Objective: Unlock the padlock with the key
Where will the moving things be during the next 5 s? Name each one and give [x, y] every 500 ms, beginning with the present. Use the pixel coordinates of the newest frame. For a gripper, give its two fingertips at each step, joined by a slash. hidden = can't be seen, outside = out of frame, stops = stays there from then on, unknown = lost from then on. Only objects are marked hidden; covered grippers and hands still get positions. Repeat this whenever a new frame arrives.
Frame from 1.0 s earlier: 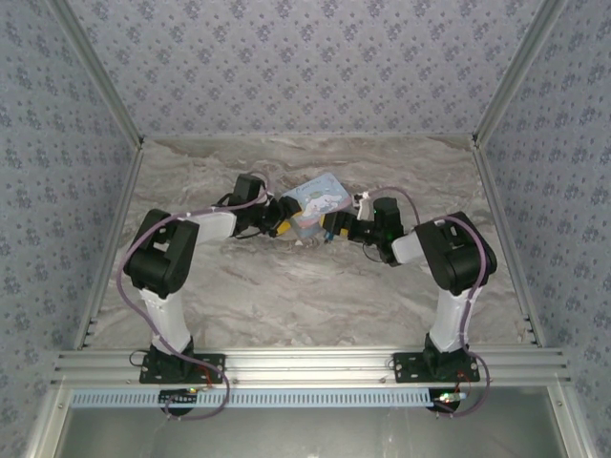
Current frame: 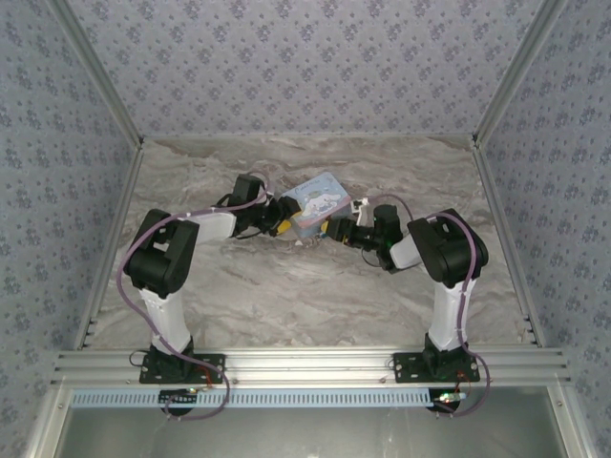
small blue padlock with key: [324, 234] [323, 233] [323, 233] [324, 236] [325, 237] [326, 237] [334, 231] [343, 234] [351, 246] [359, 257] [359, 272]
robot's left gripper: [291, 224]/[301, 212] [291, 224]/[301, 212] [291, 224]/[301, 212] [292, 223]/[300, 213] [292, 222]/[300, 213] [291, 223]/[299, 214] [289, 224]/[297, 215] [282, 223]/[292, 212] [263, 213]/[277, 197] [224, 178]/[247, 167] [202, 180]/[228, 167]
robot's right gripper: [322, 226]/[329, 229] [324, 224]/[332, 227] [321, 222]/[328, 225] [324, 227]/[327, 228] [327, 230]/[327, 230] [330, 230]/[330, 230] [339, 223]/[339, 223] [347, 222]/[347, 222] [346, 235]/[346, 235] [361, 245]/[361, 245] [363, 260]/[363, 260]

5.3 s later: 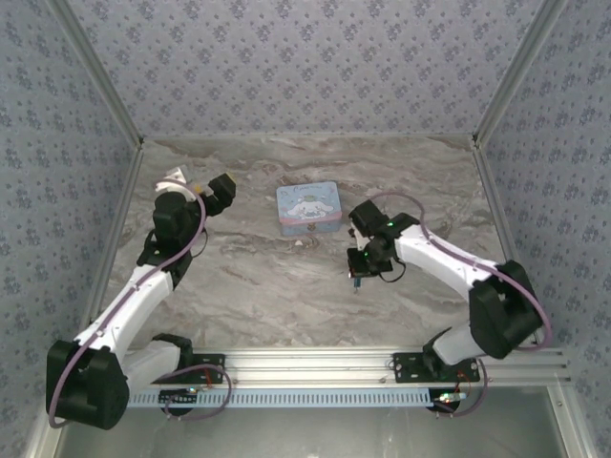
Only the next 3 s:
robot's left gripper: [199, 188]/[225, 175] [199, 198]/[225, 185] [194, 197]/[223, 186] [176, 207]/[211, 200] [173, 219]/[209, 216] [178, 220]/[212, 220] [172, 219]/[205, 216]
robot's right gripper: [356, 274]/[357, 274] [349, 284]/[354, 283] [360, 243]/[385, 241] [409, 232]/[445, 235] [405, 226]/[438, 227] [404, 220]/[435, 220] [404, 220]/[436, 221]

